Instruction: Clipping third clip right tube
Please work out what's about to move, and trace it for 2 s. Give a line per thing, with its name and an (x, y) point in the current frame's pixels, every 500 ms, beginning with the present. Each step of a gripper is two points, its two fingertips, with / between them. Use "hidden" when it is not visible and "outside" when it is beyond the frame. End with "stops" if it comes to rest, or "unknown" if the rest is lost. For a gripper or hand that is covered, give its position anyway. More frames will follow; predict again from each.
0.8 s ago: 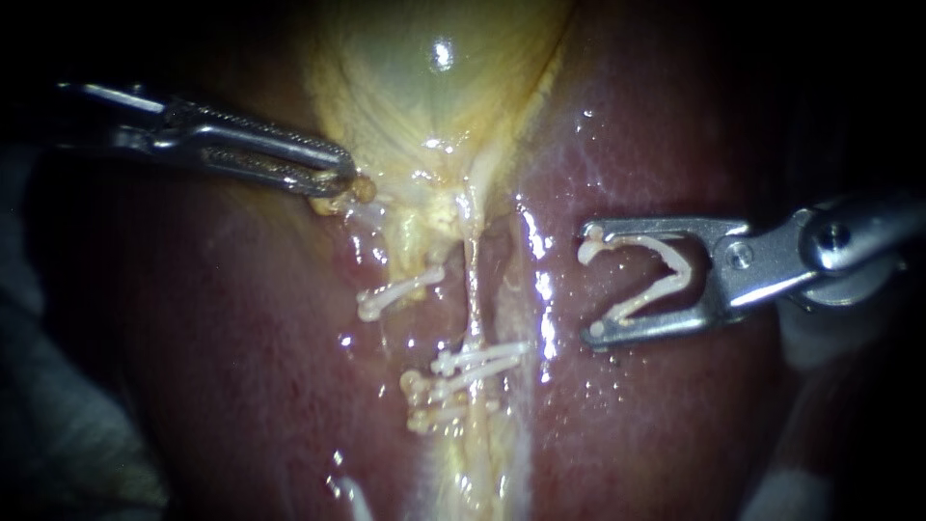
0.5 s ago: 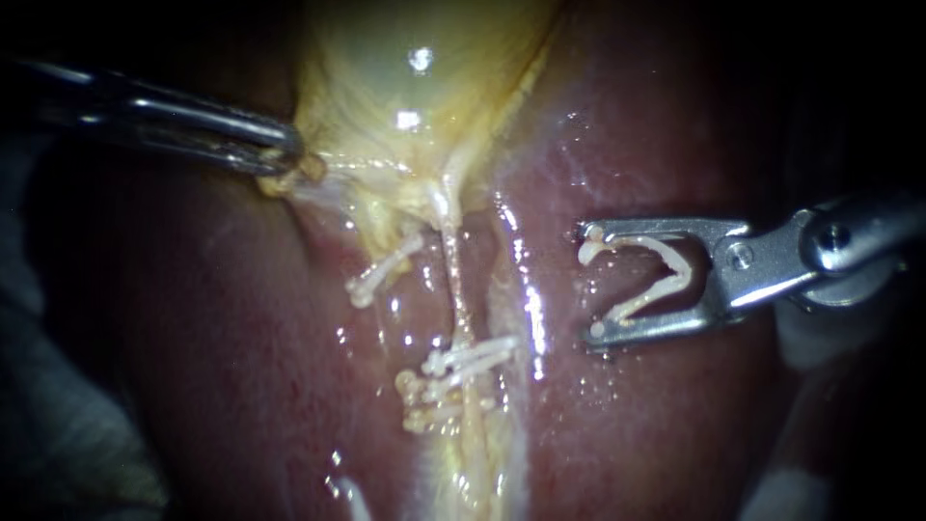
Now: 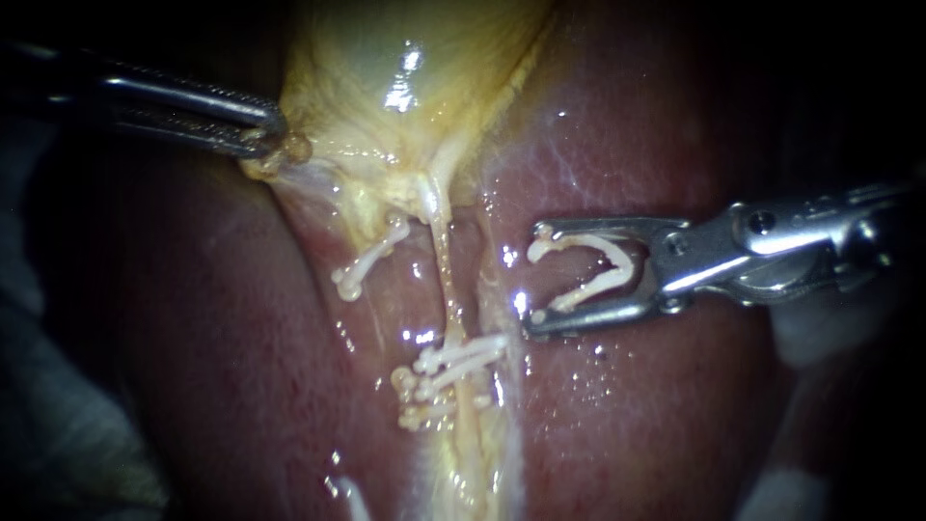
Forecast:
white surgical clip: (582, 272) (534, 265) (494, 262) (467, 266) (440, 269)
right gripper: (531, 227)/(524, 327) (484, 228)/(478, 307) (444, 233)/(438, 296) (414, 244)/(407, 299) (385, 255)/(376, 301)

